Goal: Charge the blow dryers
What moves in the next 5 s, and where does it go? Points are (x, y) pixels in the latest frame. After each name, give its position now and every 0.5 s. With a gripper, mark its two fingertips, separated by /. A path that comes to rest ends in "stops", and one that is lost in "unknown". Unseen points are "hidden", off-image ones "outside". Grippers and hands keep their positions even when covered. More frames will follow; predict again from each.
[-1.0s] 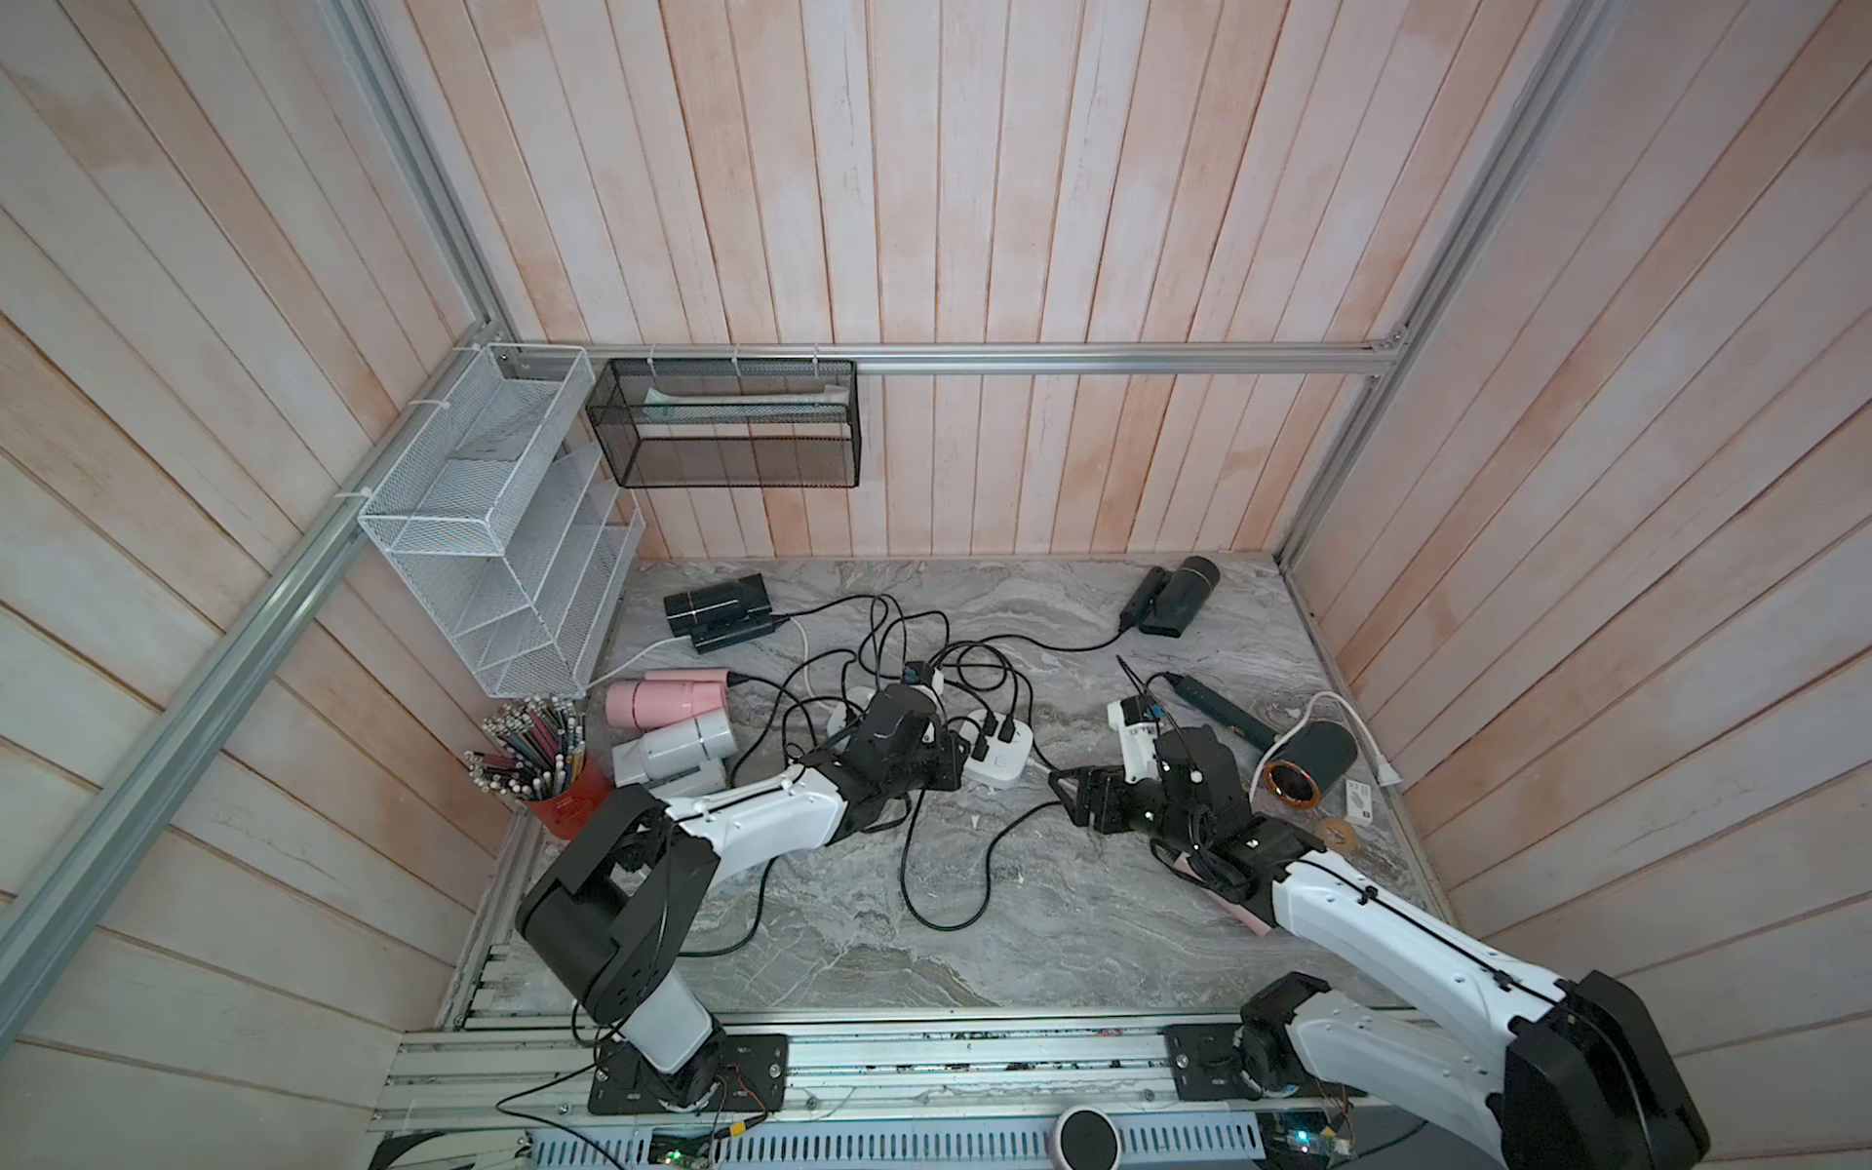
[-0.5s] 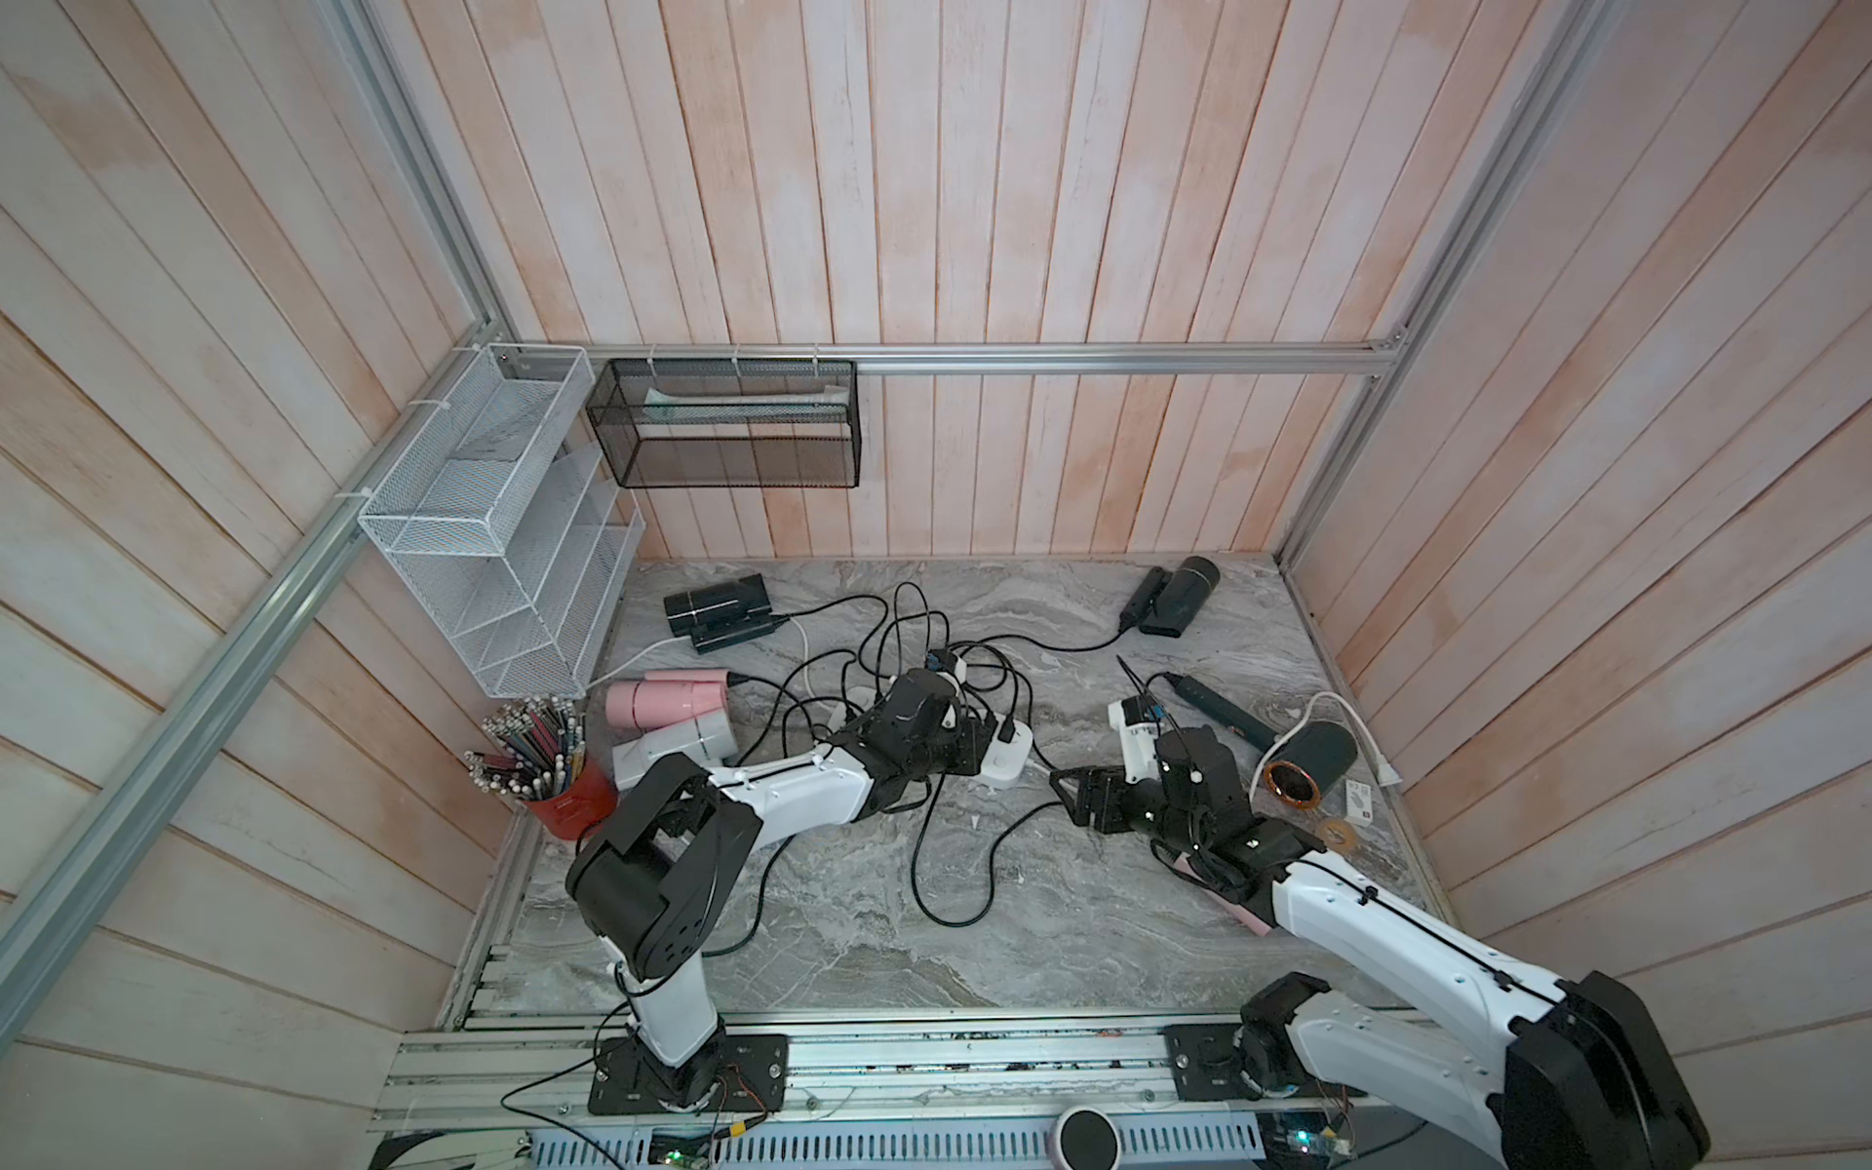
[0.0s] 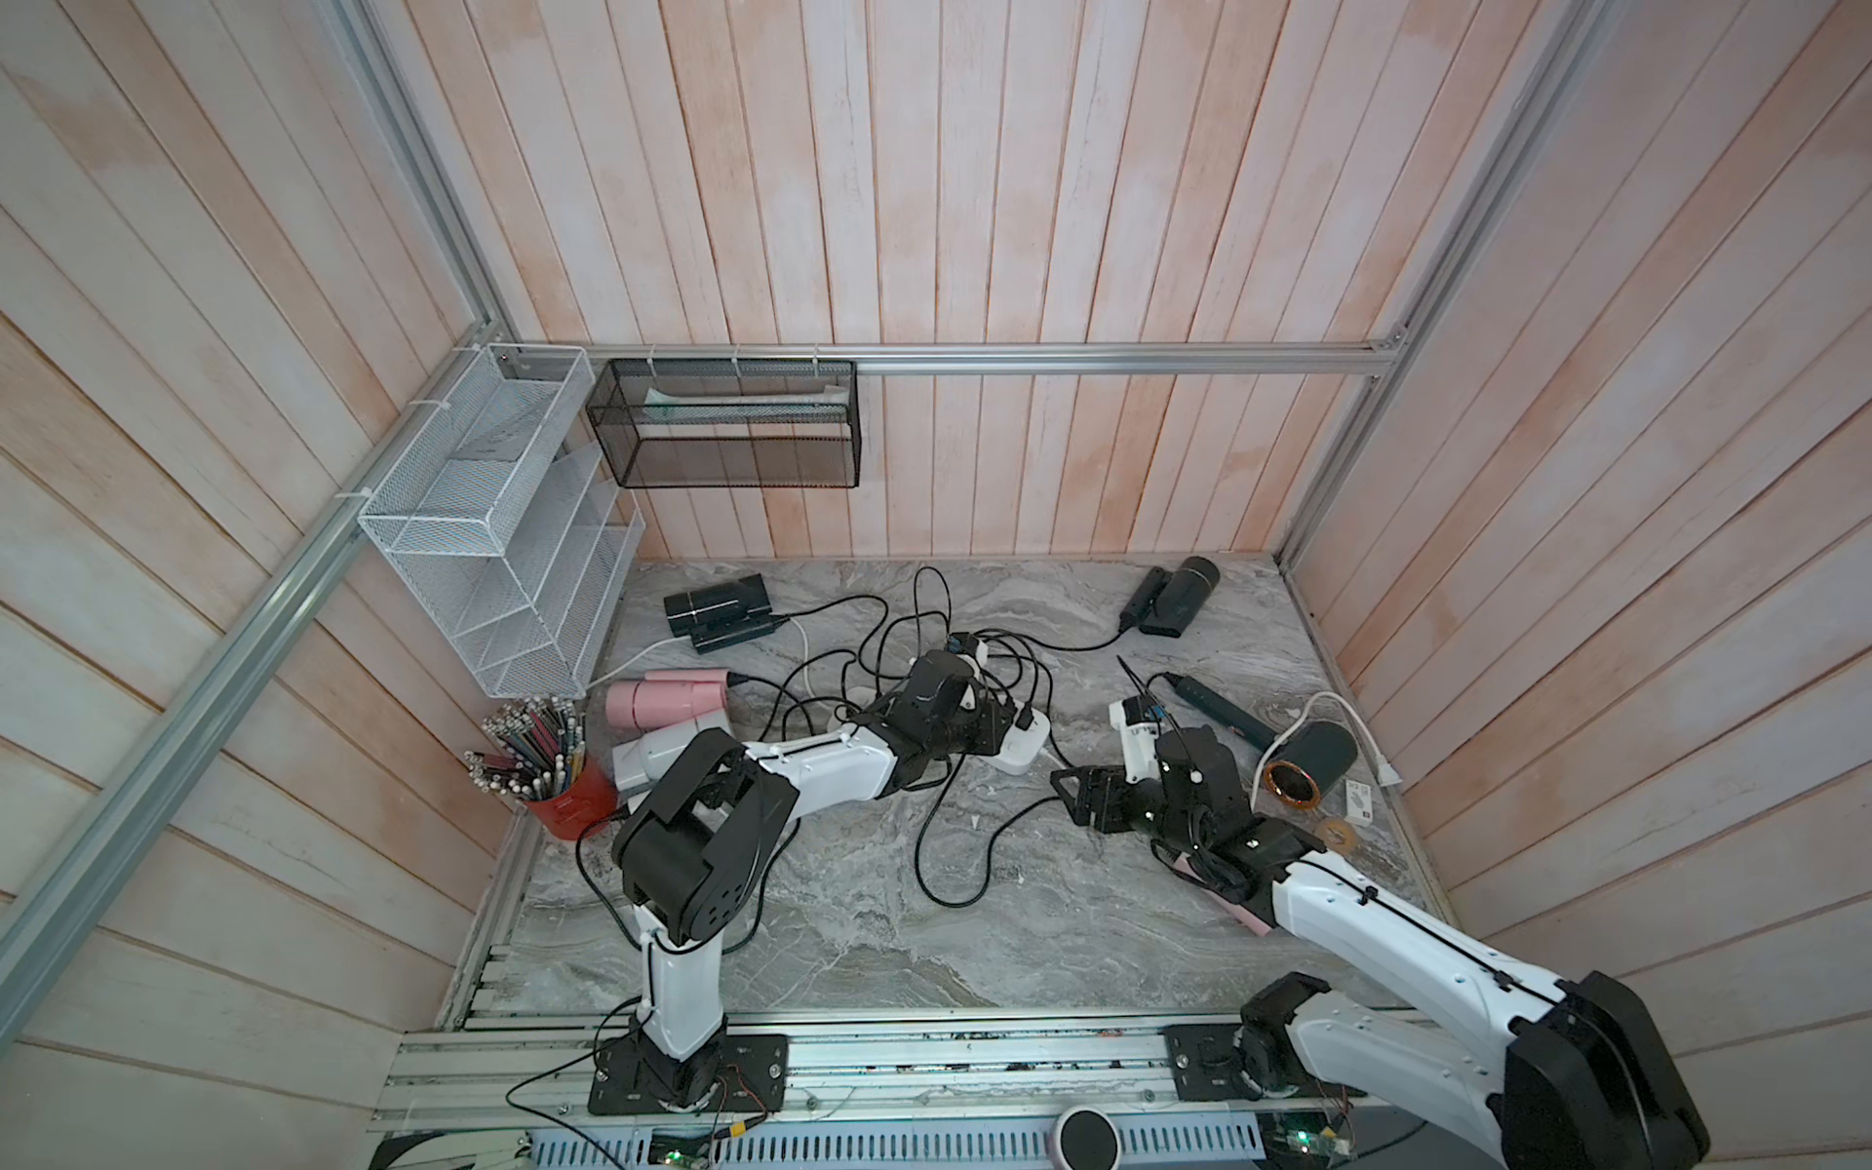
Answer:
left gripper: (1012, 705)/(1000, 749) (1009, 702)/(997, 746) (937, 711)/(930, 756) (865, 719)/(863, 765) (813, 726)/(815, 781) (779, 729)/(784, 793) (769, 718)/(775, 779) stops
right gripper: (1050, 775)/(1073, 819) (1056, 769)/(1079, 816) (1077, 742)/(1092, 793) (1097, 716)/(1104, 770) (1124, 701)/(1122, 759) (1155, 698)/(1145, 758) (1180, 705)/(1165, 758) stops

